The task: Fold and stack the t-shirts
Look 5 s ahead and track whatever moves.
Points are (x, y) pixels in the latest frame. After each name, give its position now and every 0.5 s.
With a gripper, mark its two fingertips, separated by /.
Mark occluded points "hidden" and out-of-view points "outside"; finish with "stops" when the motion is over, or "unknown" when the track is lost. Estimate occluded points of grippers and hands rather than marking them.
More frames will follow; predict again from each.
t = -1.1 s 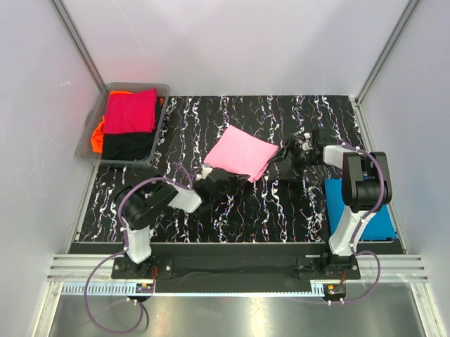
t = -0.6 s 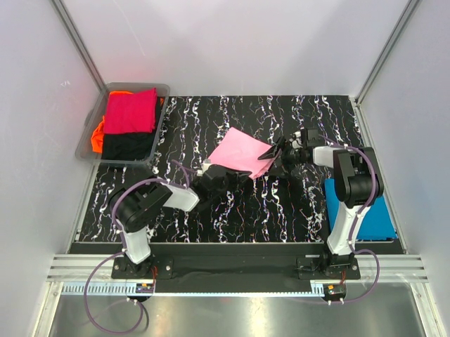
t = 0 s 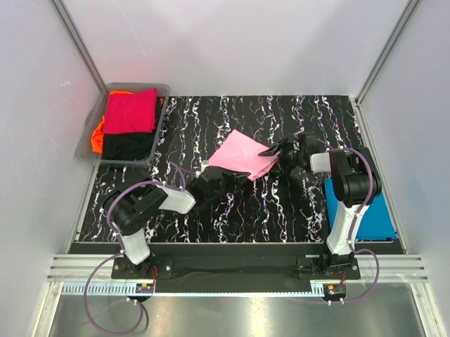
folded pink t-shirt: (243, 154) (243, 155) (271, 165) (306, 173) (328, 169) (344, 167) (350, 169) (355, 170) (355, 174) (355, 180) (355, 189)
robot's left gripper: (249, 174)/(249, 173) (249, 178)/(249, 176) (246, 205)/(248, 201) (239, 210)/(242, 210) (233, 212)/(236, 212) (234, 213)/(237, 213) (234, 216)/(237, 216) stops
robot's right gripper: (260, 155)/(265, 168) (265, 161)/(265, 161) (292, 156)/(292, 156) (329, 161)/(330, 162) (350, 152)/(351, 153) (365, 152)/(365, 153) (373, 153)/(374, 154) (380, 153)/(381, 154) (381, 161)/(382, 162) (384, 171)/(384, 172) (386, 188)/(386, 189)

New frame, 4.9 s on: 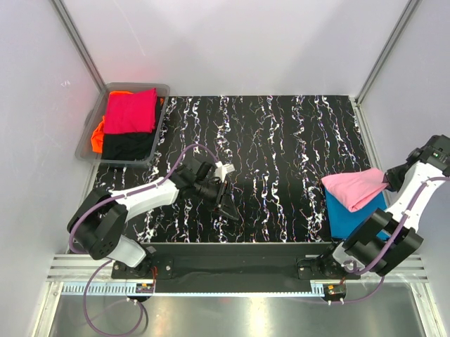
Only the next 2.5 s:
folded pink t-shirt: (355, 187) (357, 198) (360, 203) stops
robot's left gripper: (237, 218)/(239, 217) (236, 218)/(238, 217) (234, 218)/(237, 218) (231, 221)/(233, 221) (224, 207)/(228, 207) (212, 213)/(216, 211)
robot's right gripper: (385, 186)/(386, 186) (381, 201)/(381, 202) (386, 201)/(394, 219) (339, 198)/(342, 203) (320, 197)/(323, 201) (282, 191)/(294, 202)

